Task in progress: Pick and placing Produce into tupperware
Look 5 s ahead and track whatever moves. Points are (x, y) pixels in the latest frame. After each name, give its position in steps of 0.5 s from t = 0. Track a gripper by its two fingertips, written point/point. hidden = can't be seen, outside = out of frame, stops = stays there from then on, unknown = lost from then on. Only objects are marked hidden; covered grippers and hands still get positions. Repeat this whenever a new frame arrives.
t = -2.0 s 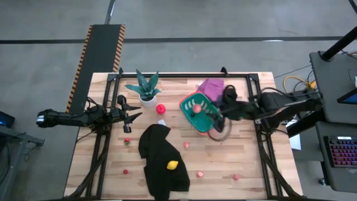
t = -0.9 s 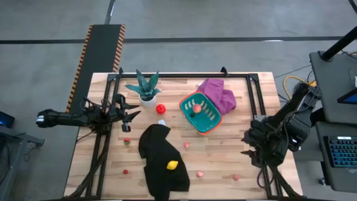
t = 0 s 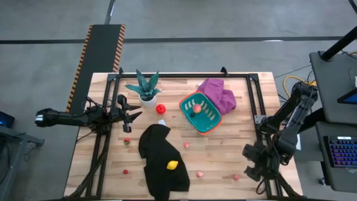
small pink fruit: (236, 178) hidden hidden hidden hidden hidden hidden hidden (218, 163) (215, 155) (211, 138)
robot's right gripper: (244, 172)/(248, 160) (238, 174)/(243, 164) (235, 180)/(242, 169) (235, 180)/(241, 170) (234, 181)/(240, 170) (233, 182)/(239, 172) (236, 180)/(239, 174) (236, 178)/(237, 176) (221, 169)/(222, 167) (212, 155)/(213, 153) (213, 139)/(214, 138)

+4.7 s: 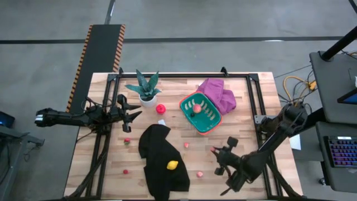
small pink fruit: (213, 149) (210, 131) (206, 113) (201, 103) hidden hidden hidden (196, 103) stops
robot's right gripper: (212, 149)/(212, 147) (211, 134)/(212, 132) (206, 115)/(206, 114) (201, 104)/(202, 102) (195, 103)/(196, 102) (199, 104)/(200, 102) (199, 105)/(201, 100) (198, 121)/(199, 116) (200, 165)/(197, 153) (202, 181)/(199, 169) (201, 181)/(199, 170)

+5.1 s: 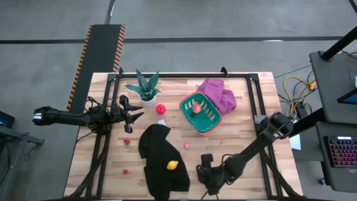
robot's right gripper: (200, 180)/(199, 170) (200, 179)/(199, 170) (198, 178)/(198, 169) (198, 174)/(198, 172) (196, 161)/(196, 160) (202, 133)/(202, 131) (203, 116)/(203, 114) (199, 106)/(200, 105) (200, 105)/(200, 104) (199, 106)/(200, 102) (195, 112)/(197, 106)

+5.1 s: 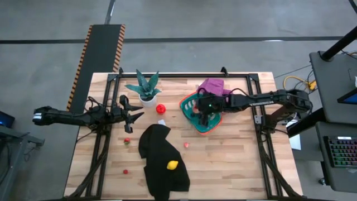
small pink fruit: (195, 103) (196, 103) (196, 103) (196, 103) (192, 104) (187, 105) stops
small pink fruit: hidden (202, 107) (202, 107) (202, 107) (199, 106) (194, 105) stops
robot's right gripper: (193, 116)/(194, 109) (189, 147)/(186, 135) (188, 152)/(187, 142) (186, 151)/(186, 142) (185, 149)/(186, 141) (184, 148)/(185, 139) (184, 146)/(188, 138) (186, 149)/(190, 142) (182, 149)/(187, 142) (183, 147)/(188, 140) (185, 145)/(187, 143)

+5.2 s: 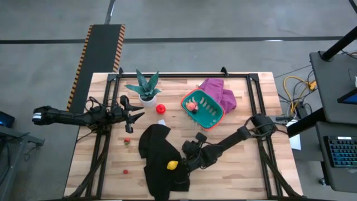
small pink fruit: hidden hidden (199, 124) (206, 113) (204, 106) (201, 105) hidden hidden hidden (202, 106) (202, 106)
robot's right gripper: (186, 144)/(186, 144) (187, 143)/(187, 143) (199, 125)/(199, 125) (206, 114)/(206, 114) (204, 107)/(204, 106) (200, 105)/(200, 105) (197, 104)/(199, 101) (194, 115)/(195, 108) (195, 158)/(190, 147) (181, 168)/(177, 155) (176, 175)/(173, 163)

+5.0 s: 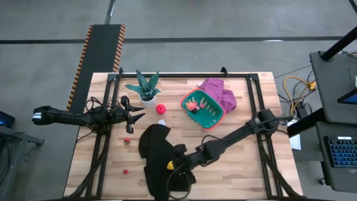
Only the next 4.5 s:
robot's right gripper: (176, 175)/(173, 163) (173, 171)/(171, 161) (173, 169)/(170, 159) (173, 170)/(171, 160) (173, 170)/(171, 161) (172, 171)/(171, 162) (172, 170)/(171, 163) stops

